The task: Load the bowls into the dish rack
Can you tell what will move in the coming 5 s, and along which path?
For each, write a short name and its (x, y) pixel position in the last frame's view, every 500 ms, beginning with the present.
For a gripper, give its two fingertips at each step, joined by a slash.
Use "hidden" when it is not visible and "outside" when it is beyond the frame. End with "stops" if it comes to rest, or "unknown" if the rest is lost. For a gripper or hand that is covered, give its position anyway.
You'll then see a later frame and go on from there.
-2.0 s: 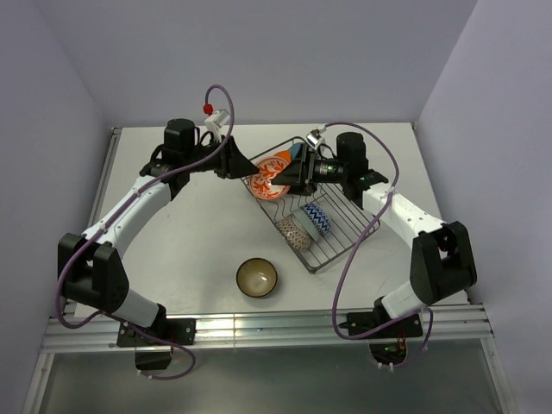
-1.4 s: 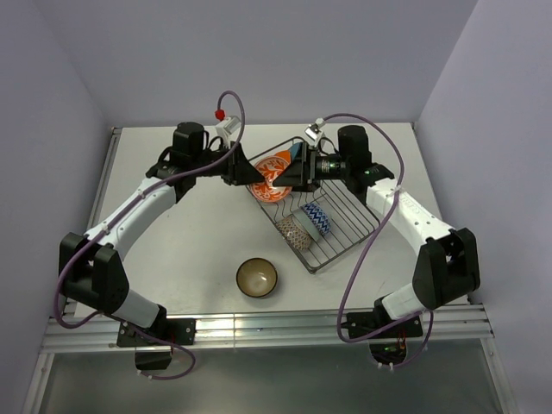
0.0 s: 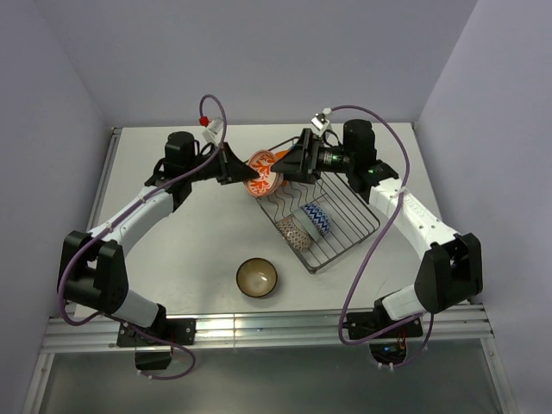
orange and white patterned bowl: (264, 173) (264, 176) (271, 177) (303, 175) (338, 191) (338, 204) (333, 210) (330, 214) stops
robot's left gripper: (258, 174)/(258, 174) (258, 174)/(259, 174) (256, 176)/(262, 175) (249, 176)/(262, 180) (247, 181)/(260, 187) (246, 181)/(260, 188) (246, 181)/(260, 188) (246, 181)/(260, 188) (245, 191)/(257, 205) (246, 228)/(253, 252) (246, 240)/(251, 265)
robot's right gripper: (271, 168)/(281, 176) (270, 170)/(278, 177) (272, 175)/(280, 181) (310, 170)/(321, 168) (338, 193)/(352, 183) (337, 204)/(350, 195) (331, 215)/(343, 205) (326, 217)/(340, 207) (322, 218)/(337, 208) (320, 218)/(336, 208) (319, 207)/(336, 197)

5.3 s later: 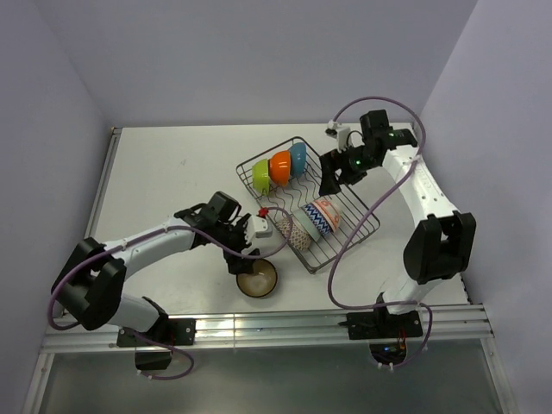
dark brown bowl with beige interior: (257, 278) (265, 247) (275, 212) (284, 188) (285, 185) (286, 182) (287, 185) (294, 185) (312, 185) (331, 185) (341, 187)
robot's left gripper: (248, 247)/(253, 271) (252, 267)/(252, 268) (264, 227)/(265, 228) (277, 177)/(278, 177) (281, 172)/(281, 172) (282, 171)/(282, 171) (279, 170)/(284, 174) (277, 170)/(286, 177) (276, 172)/(287, 180) stops
robot's right gripper: (320, 194)/(338, 183) (324, 160)/(346, 146) (311, 164)/(326, 160) (304, 172)/(313, 173) (298, 177)/(306, 183) (295, 178)/(301, 184) (294, 182)/(301, 188) (300, 181)/(307, 186) (317, 180)/(325, 185) (337, 178)/(347, 182) (342, 182)/(355, 184)

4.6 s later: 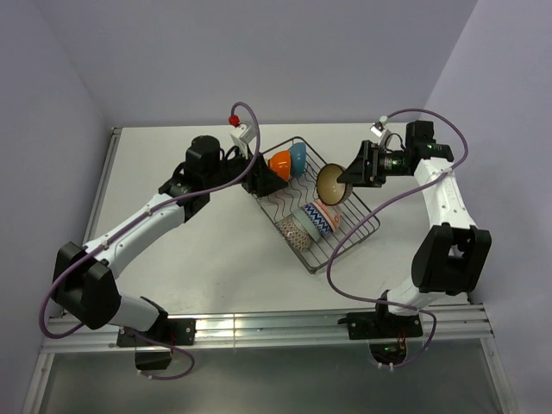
dark brown bowl with beige interior: (334, 185) (342, 187) (348, 187) (350, 189) (346, 192) (342, 195) (340, 197) (337, 202) stops
robot's left gripper: (277, 175)/(288, 183) (277, 175)/(288, 183) (277, 176)/(288, 184) (275, 175)/(286, 183) (274, 174)/(285, 182) (274, 174)/(285, 183) (274, 175)/(285, 183) (274, 175)/(285, 183) (273, 177)/(284, 185) (272, 177)/(284, 186) (260, 171)/(277, 183)
robot's right gripper: (338, 179)/(348, 183) (343, 183)/(356, 184) (348, 183)/(362, 182) (347, 187)/(363, 183) (343, 189)/(360, 182) (335, 198)/(352, 185) (333, 202)/(350, 188) (330, 208)/(347, 193) (329, 207)/(346, 193) (328, 209)/(349, 193) (328, 188)/(352, 172)

